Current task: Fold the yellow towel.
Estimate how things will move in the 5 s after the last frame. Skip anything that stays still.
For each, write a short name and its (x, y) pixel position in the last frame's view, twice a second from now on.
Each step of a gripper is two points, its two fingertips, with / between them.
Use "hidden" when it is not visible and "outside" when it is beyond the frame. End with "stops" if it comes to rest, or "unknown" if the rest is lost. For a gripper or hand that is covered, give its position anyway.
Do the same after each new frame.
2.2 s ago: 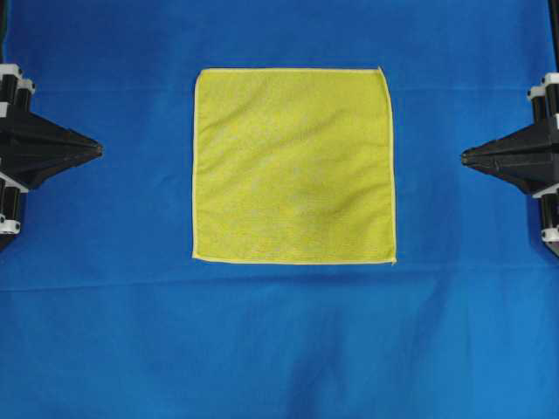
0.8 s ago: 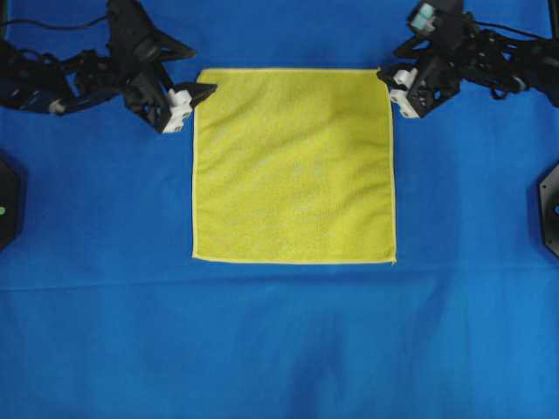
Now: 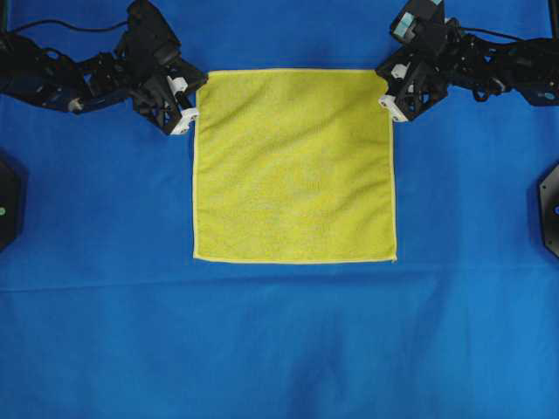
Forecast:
yellow towel: (293, 166) (294, 164) (294, 161) (294, 178) (294, 195) (294, 208) (294, 209) (294, 208) (294, 208) (294, 207) (298, 187)
robot's left gripper: (205, 75)/(208, 80) (203, 59)/(206, 64) (205, 78)/(207, 84) (208, 192)/(208, 199) (204, 247)/(203, 254) (208, 241)/(204, 260) (209, 190)/(207, 245) (209, 138)/(218, 187) (199, 141)/(209, 185) (200, 170)/(202, 179) (204, 165)/(205, 173)
robot's right gripper: (376, 75)/(384, 64) (376, 62)/(385, 50) (375, 76)/(383, 64) (386, 174)/(390, 159) (392, 220)/(394, 204) (388, 232)/(393, 197) (379, 227)/(386, 175) (378, 168)/(396, 123) (373, 173)/(391, 130) (374, 167)/(381, 150) (384, 156)/(390, 141)

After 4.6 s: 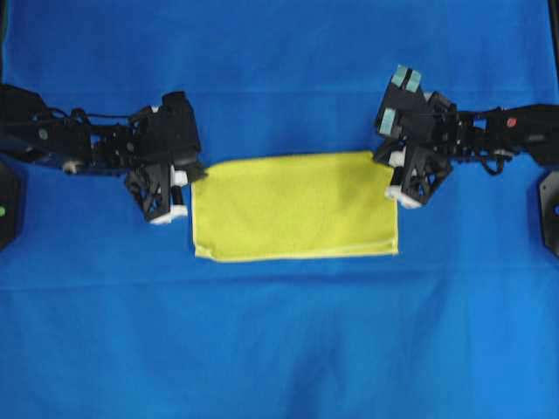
yellow towel: (294, 207) (299, 182) (304, 158) (319, 141) (336, 129) (362, 135) (388, 142) (384, 148) (361, 154) (337, 160) (325, 163)
robot's left gripper: (201, 171)/(202, 179) (204, 160)/(205, 168) (200, 147)/(202, 156) (244, 195)/(243, 205) (331, 225)/(330, 235) (350, 228)/(349, 238) (424, 240)/(423, 250) (354, 244)/(354, 252) (301, 247)/(301, 256) (298, 240)/(298, 273) (296, 228)/(296, 277)
robot's right gripper: (376, 166)/(381, 151) (386, 150)/(392, 134) (405, 127)/(411, 111) (398, 71)/(407, 55) (340, 14)/outside (335, 12)/outside (400, 30)/(410, 14) (352, 50)/(360, 36) (301, 59)/(308, 44) (301, 63)/(308, 47) (299, 82)/(320, 35)

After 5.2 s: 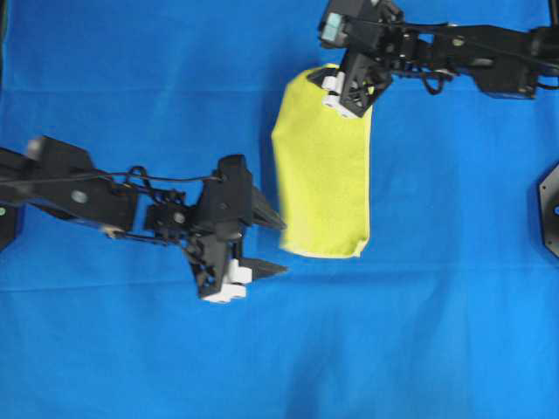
yellow towel: (323, 163) (318, 158) (318, 158) (318, 158) (319, 156) (320, 153) (321, 151) (320, 140) (319, 140) (318, 156) (317, 172)
robot's left gripper: (286, 224)/(285, 275) (240, 157)/(239, 215) (204, 110)/(209, 166) (210, 99)/(217, 154) (258, 47)/(276, 91) (275, 43)/(295, 80) (284, 66)/(287, 72) (285, 49)/(288, 56) (282, 43)/(284, 50) (272, 110)/(273, 119) (269, 179)/(269, 187)
robot's right gripper: (309, 82)/(330, 34) (357, 90)/(378, 35) (408, 125)/(424, 66) (406, 123)/(422, 64) (373, 88)/(398, 42) (356, 88)/(380, 48) (359, 77)/(367, 63) (362, 66)/(371, 52) (367, 55)/(376, 40) (373, 108)/(379, 90) (365, 171)/(369, 154)

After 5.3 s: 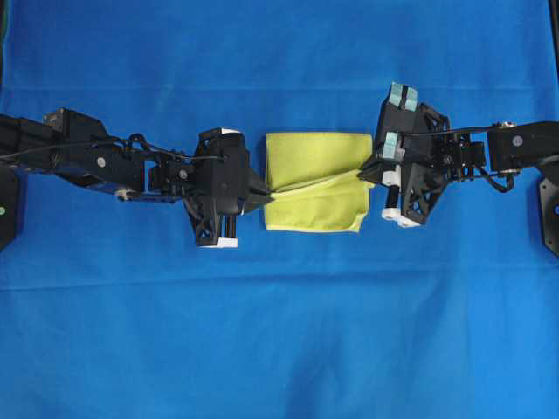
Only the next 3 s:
robot's left gripper: (271, 193)/(271, 201) (276, 184)/(274, 221) (260, 207)/(254, 245) (208, 175)/(201, 222) (110, 158)/(103, 207) (81, 161)/(75, 206) (81, 161)/(75, 206)
robot's right gripper: (362, 183)/(366, 166) (356, 218)/(363, 169) (367, 248)/(369, 198) (428, 207)/(429, 146) (485, 197)/(484, 136) (483, 199)/(482, 143) (483, 200)/(482, 143)

